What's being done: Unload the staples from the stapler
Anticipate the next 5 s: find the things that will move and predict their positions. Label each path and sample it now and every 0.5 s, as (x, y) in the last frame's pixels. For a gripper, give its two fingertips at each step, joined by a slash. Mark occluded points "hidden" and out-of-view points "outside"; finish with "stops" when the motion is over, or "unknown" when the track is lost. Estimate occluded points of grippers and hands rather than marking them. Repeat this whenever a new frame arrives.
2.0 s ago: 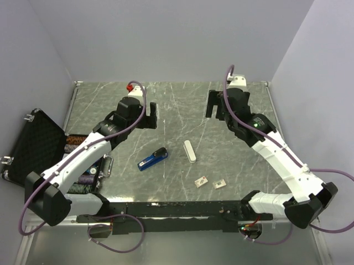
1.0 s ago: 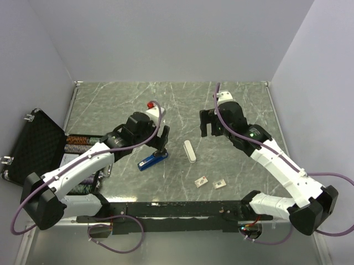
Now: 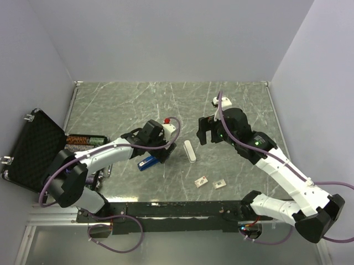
blue stapler: (153, 159) (153, 159) (153, 159) (154, 161) (154, 161) (162, 162) (170, 165) (168, 172) stops
robot's left gripper: (155, 146)/(167, 157) (155, 149)/(166, 159) (158, 150)/(166, 158) (159, 151)/(164, 155) (159, 151)/(163, 154) (168, 147)/(171, 150) (174, 155)/(175, 159) (173, 161)/(173, 166) stops
robot's right gripper: (198, 134)/(216, 128) (196, 137)/(213, 131) (195, 138)/(212, 131) (194, 138)/(212, 132) (194, 139)/(212, 132) (192, 141)/(208, 133) (187, 153)/(195, 139) (179, 163)/(182, 151) (177, 167)/(179, 155) (175, 169)/(176, 160) (174, 167)/(174, 163)

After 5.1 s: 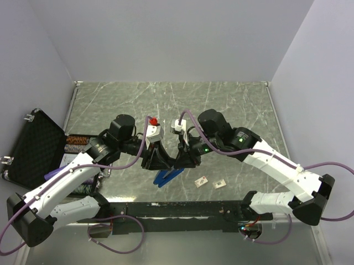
blue stapler: (168, 173) (167, 173) (162, 171) (155, 165) (151, 158) (149, 151) (153, 143) (156, 140) stops
robot's left gripper: (172, 163)/(171, 168) (171, 162)/(171, 167) (170, 158)/(170, 163) (168, 146)/(169, 152) (166, 134)/(168, 139) (159, 118)/(161, 122) (159, 109)/(163, 111) (158, 109)/(162, 111) (154, 110)/(158, 112) stops
robot's right gripper: (174, 166)/(174, 163) (174, 167)/(174, 164) (178, 172)/(178, 169) (172, 172)/(173, 170) (167, 170)/(168, 168) (162, 173)/(162, 171) (156, 171)/(156, 171) (160, 169)/(160, 169) (165, 145)/(165, 145) (163, 136)/(163, 136) (160, 139)/(160, 139)

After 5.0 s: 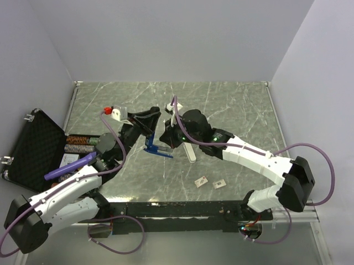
blue stapler: (155, 140) (155, 140) (155, 142) (155, 145) (154, 144) (154, 141) (149, 135) (145, 133) (143, 134) (144, 135) (145, 131)
robot's left gripper: (155, 110)/(159, 112) (156, 110)/(161, 112) (158, 108)/(163, 109) (160, 108)/(165, 108) (162, 109)/(167, 110) (158, 105)/(163, 106) (147, 103)/(152, 104) (144, 103)/(149, 104) (141, 105)/(146, 106) (140, 109)/(146, 110) (143, 114)/(148, 115)
robot's right gripper: (160, 138)/(160, 138) (160, 145)/(160, 145) (156, 146)/(156, 146) (153, 149)/(153, 149) (154, 151)/(154, 151) (158, 150)/(158, 150) (169, 138)/(169, 138) (161, 153)/(161, 153) (156, 157)/(156, 157) (153, 152)/(153, 152) (157, 148)/(157, 148)

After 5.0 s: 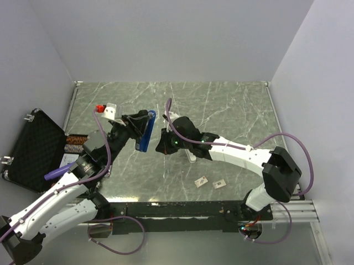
blue stapler: (145, 130) (149, 135) (157, 140) (161, 139) (162, 137) (162, 134) (167, 140) (163, 133) (154, 118) (147, 109) (145, 114)
robot's left gripper: (142, 114)/(148, 115) (148, 118)/(152, 120) (159, 123)/(163, 127) (164, 124)/(167, 127) (165, 123)/(169, 127) (164, 121)/(168, 124) (168, 128)/(172, 131) (169, 120)/(173, 123) (151, 98)/(156, 99) (147, 100)/(151, 101) (145, 104)/(149, 104)
robot's right gripper: (156, 149)/(156, 149) (165, 137)/(165, 137) (171, 130)/(171, 130) (164, 132)/(164, 132) (158, 128)/(158, 128) (157, 125)/(157, 125) (169, 130)/(169, 130) (187, 131)/(187, 131) (193, 140)/(193, 140) (191, 143)/(191, 143) (190, 143)/(190, 143)

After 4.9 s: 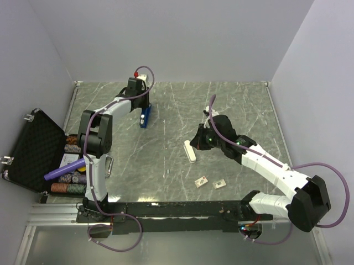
robot's left gripper: (145, 104)/(149, 104) (143, 104)/(149, 105) (140, 101)/(148, 102) (158, 100)/(168, 101) (172, 132)/(183, 132) (178, 141)/(196, 140) (179, 145)/(197, 144) (179, 147)/(195, 146) (183, 147)/(192, 146) (186, 147)/(191, 147) (187, 146)/(192, 147)
robot's right gripper: (191, 143)/(191, 143) (189, 143)/(190, 143) (187, 144)/(192, 144) (195, 142)/(207, 141) (206, 137)/(219, 138) (206, 140)/(219, 141) (205, 143)/(218, 144) stops

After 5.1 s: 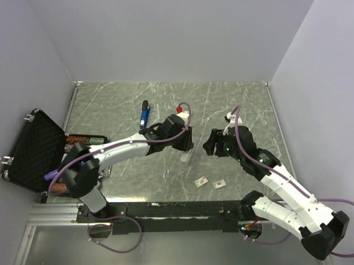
white stapler: (187, 152) (185, 152) (181, 166) (179, 169) (176, 171) (174, 172) (172, 173) (169, 169) (168, 162) (168, 153) (168, 134)
robot's left gripper: (188, 145)/(192, 146) (187, 146)/(190, 149) (185, 159)/(185, 164) (183, 164)/(182, 169) (181, 164)/(180, 169) (180, 166)/(179, 171) (178, 167)/(177, 171) (177, 162)/(176, 166) (177, 144)/(178, 148) (175, 136)/(177, 139) (170, 122)/(173, 124)
robot's right gripper: (204, 145)/(216, 145) (200, 144)/(207, 141) (195, 152)/(199, 147) (189, 160)/(192, 154) (186, 166)/(187, 160) (183, 168)/(184, 162) (181, 171)/(181, 168) (179, 169)/(179, 166) (177, 175)/(178, 173) (175, 173)/(175, 171) (164, 173)/(164, 173)

